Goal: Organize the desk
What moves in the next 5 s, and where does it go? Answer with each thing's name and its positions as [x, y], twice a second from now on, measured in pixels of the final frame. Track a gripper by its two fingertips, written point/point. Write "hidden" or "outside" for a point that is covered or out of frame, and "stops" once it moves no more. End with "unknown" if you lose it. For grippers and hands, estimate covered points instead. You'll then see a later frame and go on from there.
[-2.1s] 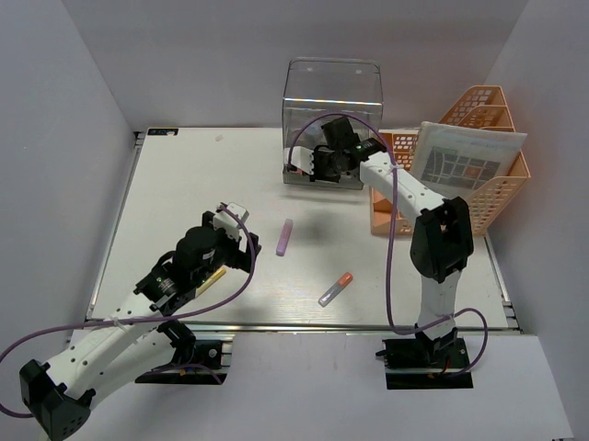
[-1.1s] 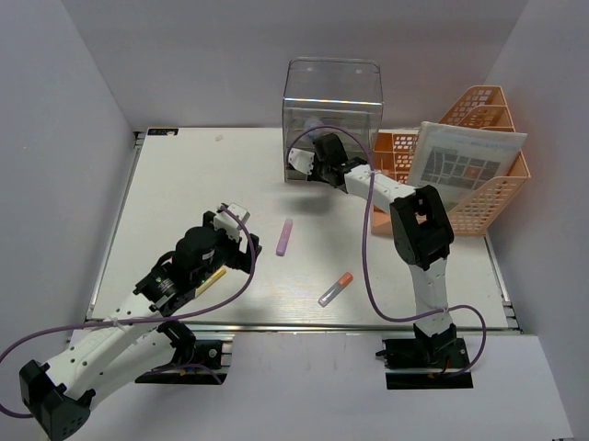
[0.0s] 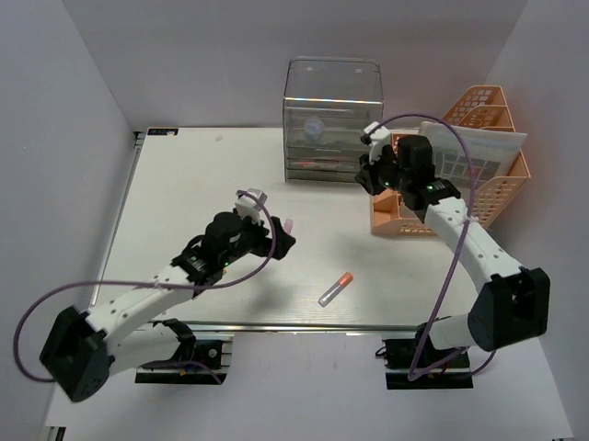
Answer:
clear lower drawer: [325, 167] [325, 167] [325, 167] [325, 167] [325, 167] [325, 165] [322, 171] [320, 183] stops
robot's left gripper: [271, 231]/[294, 239] [313, 207]/[318, 204] [328, 194]/[333, 188] [329, 177]/[334, 169] [323, 178]/[326, 171] [323, 171]/[324, 168] [320, 175]/[320, 175] [320, 191]/[320, 191] [318, 197]/[325, 184] [298, 190]/[298, 190] [231, 238]/[255, 244]
robot's right gripper: [354, 177]/[357, 176] [368, 196]/[368, 196] [375, 193]/[375, 193] [375, 193]/[375, 193] [376, 193]/[376, 193] [376, 193]/[376, 193] [376, 194]/[376, 194] [375, 195]/[375, 195] [364, 211]/[375, 198] [354, 250]/[353, 244] [341, 292]/[330, 269]

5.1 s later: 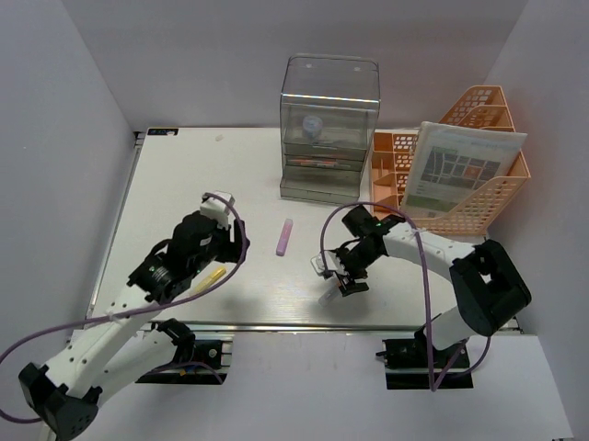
orange-capped highlighter: [335, 289] [335, 282] [337, 260] hidden hidden [330, 175] stops
yellow highlighter: [208, 282] [208, 282] [208, 282] [208, 282] [208, 282] [208, 282] [208, 282] [208, 282] [210, 281] [231, 264] [289, 203]
robot's left gripper: [224, 235]/[248, 241] [219, 234]/[245, 242] [217, 242]/[244, 247] [220, 248]/[248, 255] [220, 256]/[247, 266] [214, 262]/[239, 271] [212, 264]/[229, 269] [211, 269]/[231, 275] [212, 277]/[219, 280] [237, 245]/[244, 247] [291, 175]/[297, 174]
robot's right gripper: [341, 295]/[330, 273] [337, 289]/[334, 283] [329, 235]/[328, 229] [320, 178]/[321, 172] [322, 180]/[326, 167] [344, 187]/[350, 176] [354, 203]/[361, 191] [357, 202]/[365, 191] [358, 204]/[365, 193] [359, 206]/[366, 195] [368, 196]/[369, 196]

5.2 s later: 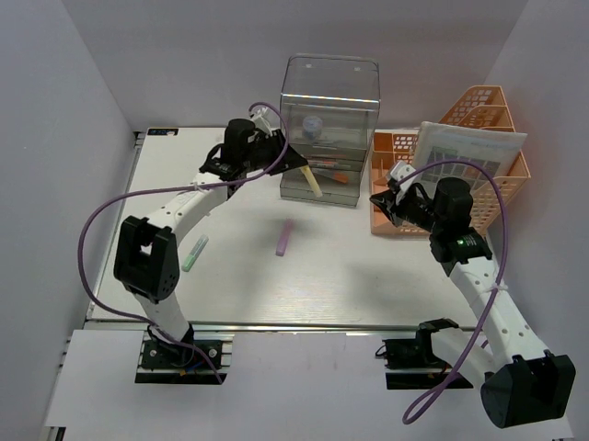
yellow highlighter: [311, 180] [315, 170] [326, 178] [329, 181] hidden hidden hidden [329, 181] [329, 181] [329, 181] hidden
purple highlighter: [284, 237] [284, 237] [284, 237] [284, 237] [284, 237] [284, 237] [284, 237] [288, 241] [294, 251] [296, 257] hidden
robot's left gripper: [301, 163]/[306, 162] [300, 160]/[303, 156] [305, 172]/[314, 160] [289, 158]/[289, 158] [203, 226]/[225, 220] [185, 223]/[207, 215] [184, 222]/[206, 215] [183, 222]/[206, 214] [183, 222]/[206, 214] [189, 223]/[211, 216] [205, 237]/[228, 233]
robot's right gripper: [370, 197]/[371, 196] [372, 197]/[373, 196] [369, 204]/[378, 192] [355, 232]/[355, 231] [313, 256]/[301, 230] [291, 234]/[280, 222] [290, 235]/[278, 224] [293, 238]/[283, 232] [304, 255]/[299, 251] [315, 238]/[315, 231] [329, 185]/[331, 177]

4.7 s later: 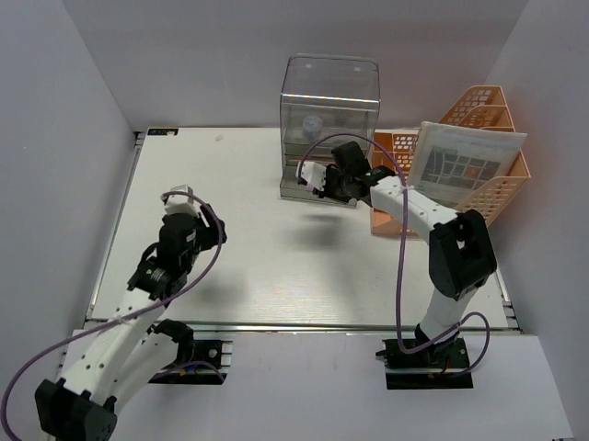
green highlighter: hidden hidden hidden hidden [195, 254] [195, 254] [195, 254] [195, 254] [197, 255] [221, 226] [285, 185]
robot's left gripper: [199, 228]/[222, 222] [202, 238]/[226, 233] [201, 249]/[212, 225] [194, 263]/[193, 238] [201, 262]/[198, 238] [193, 264]/[187, 238] [192, 269]/[185, 245] [196, 268]/[189, 249] [194, 262]/[193, 256] [218, 227]/[219, 221] [286, 181]/[290, 177]
robot's right gripper: [330, 195]/[331, 188] [326, 182]/[330, 167] [336, 183]/[353, 161] [346, 210]/[347, 209] [355, 208]/[355, 207] [361, 205]/[362, 204] [365, 204]/[366, 204] [368, 203]/[368, 203] [371, 203]/[371, 202] stops

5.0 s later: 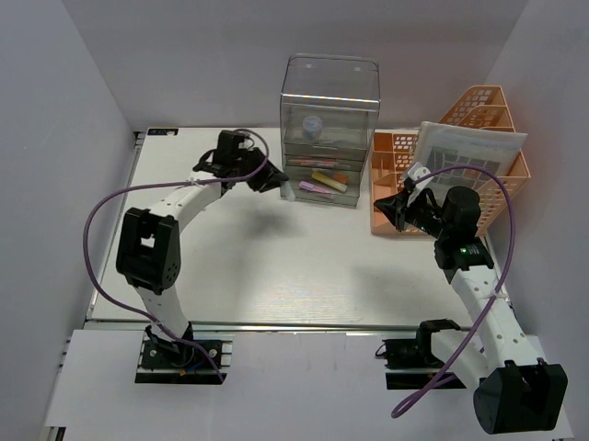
clear lower drawer: [320, 185] [320, 185] [320, 185] [320, 185] [320, 185] [321, 184] [322, 180] [323, 170] [324, 165] stops
green highlighter: [284, 186] [304, 178] [315, 177] [315, 182] hidden hidden hidden hidden hidden hidden hidden
robot's left gripper: [282, 183]/[286, 179] [297, 182]/[300, 176] [309, 176]/[312, 168] [314, 175]/[316, 170] [244, 191]/[263, 189] [214, 212]/[239, 211] [205, 208]/[232, 207] [204, 208]/[231, 207] [203, 208]/[230, 207] [203, 208]/[230, 207] [206, 211]/[236, 213]
robot's right gripper: [375, 201]/[375, 201] [378, 200]/[378, 200] [382, 198]/[382, 198] [372, 213]/[373, 211] [343, 222]/[343, 222] [315, 205]/[315, 205] [323, 194]/[323, 194] [328, 183]/[328, 183] [331, 173]/[331, 173] [333, 191]/[334, 187] [343, 186]/[364, 163]

